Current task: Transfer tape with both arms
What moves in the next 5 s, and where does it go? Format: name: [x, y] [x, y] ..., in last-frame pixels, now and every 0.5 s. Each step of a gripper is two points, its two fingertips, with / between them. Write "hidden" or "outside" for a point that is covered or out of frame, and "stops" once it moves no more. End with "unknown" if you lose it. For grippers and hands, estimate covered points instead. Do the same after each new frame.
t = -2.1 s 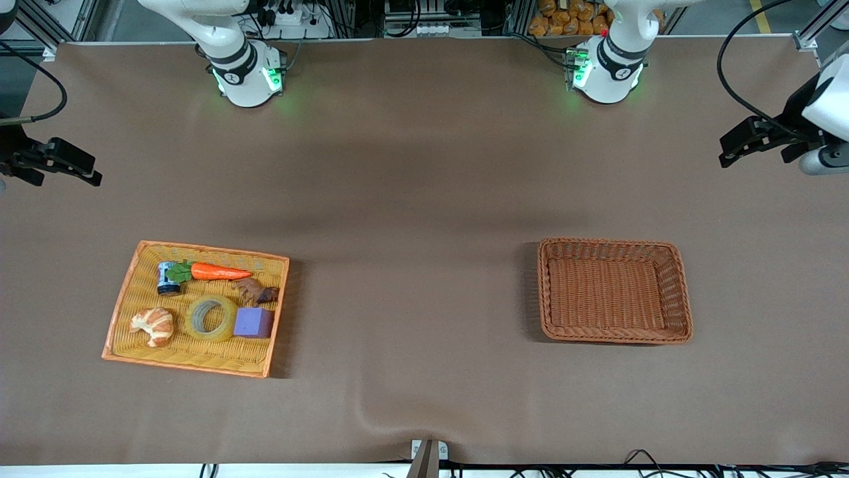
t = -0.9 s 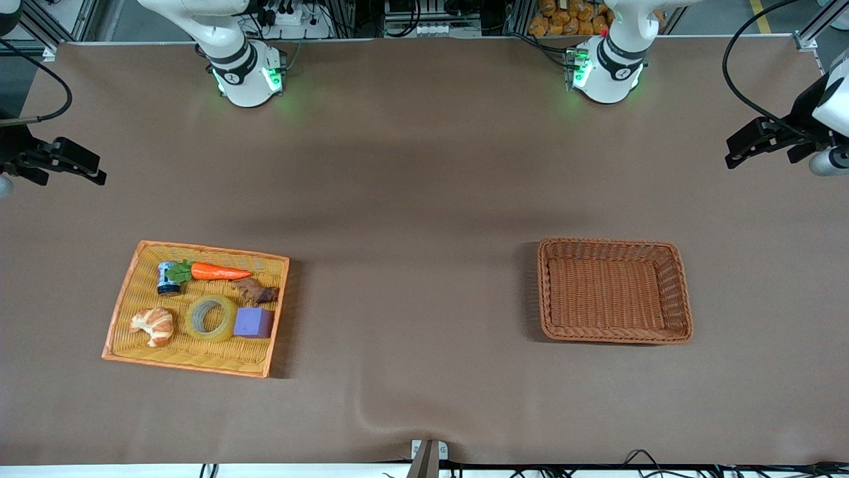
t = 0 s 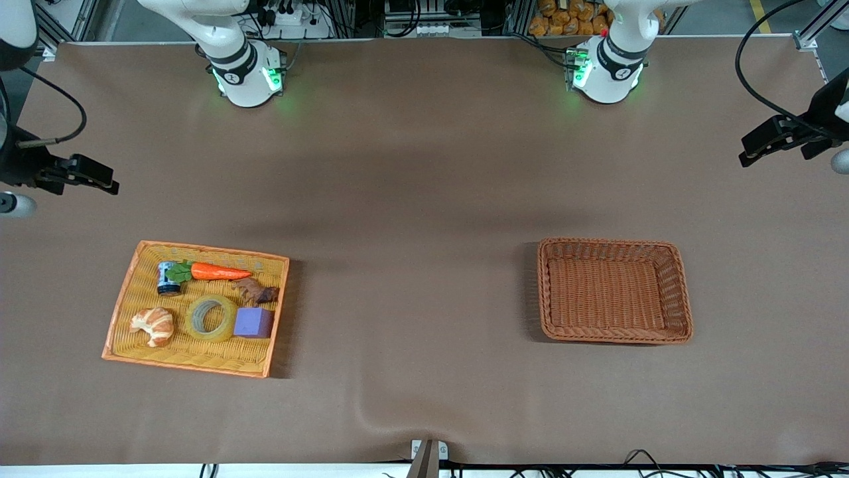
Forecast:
yellow tape roll: [211, 317] [211, 317] [211, 317] [211, 317] [211, 317] [211, 317] [211, 317] [193, 300] [171, 278] [229, 261] [336, 240]
robot's right gripper: [64, 189]/[115, 189] [96, 223]/[142, 223] [134, 271]/[174, 270] [142, 303]/[179, 300] [167, 318]/[203, 315] [177, 319]/[205, 317] [188, 320]/[196, 319] [161, 313]/[170, 313] [131, 279]/[141, 278] [196, 265]/[206, 265] [321, 225]/[332, 225]

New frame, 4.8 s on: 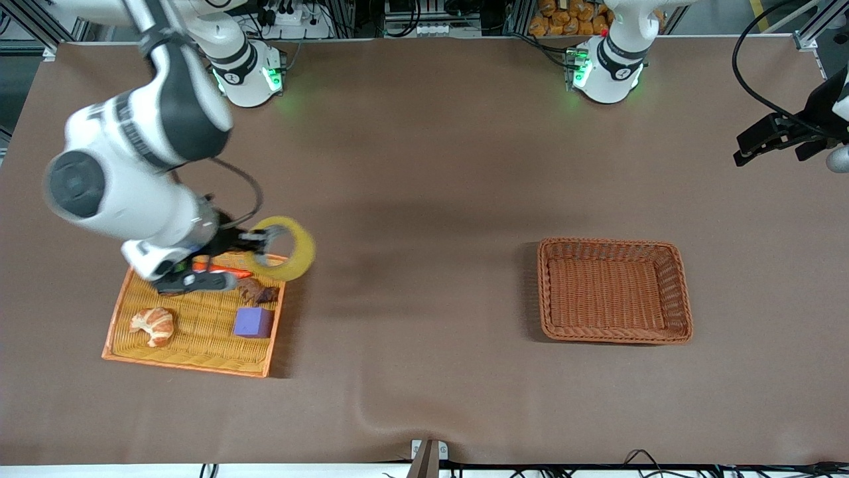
yellow tape roll: [281, 248] [392, 232] [404, 247] [416, 263] [421, 271] [420, 271] [418, 273] [417, 275] stops
robot's left gripper: [739, 161]/[796, 156] [741, 162]/[797, 156] [737, 164]/[793, 158] [736, 165]/[792, 160] [736, 171]/[792, 166] [697, 185]/[751, 184] [636, 223]/[684, 227] [550, 253]/[593, 254] [461, 267]/[500, 264] [425, 274]/[454, 271] [423, 278]/[447, 277]
robot's right gripper: [252, 249]/[262, 248] [364, 233]/[374, 234] [395, 269]/[404, 270] [397, 269]/[405, 269] [396, 270]/[405, 270] [395, 269]/[404, 270] [395, 271]/[403, 271] [372, 280]/[402, 283] [244, 277]/[287, 279] [121, 236]/[168, 234] [88, 198]/[141, 195]

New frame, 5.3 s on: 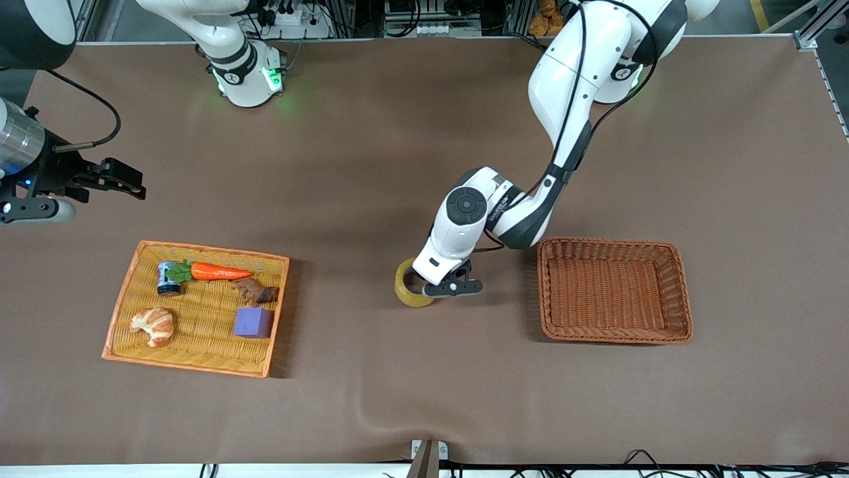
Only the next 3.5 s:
yellow tape roll: [418, 283] [496, 306] [605, 290] [614, 288] [617, 286] stops
robot's left gripper: [431, 282]/[440, 281] [533, 312]/[544, 312] [629, 292]/[639, 292] [634, 286]/[644, 285] [671, 282]/[713, 279] [739, 201]/[797, 197] [763, 164]/[825, 157] [750, 171]/[809, 165]

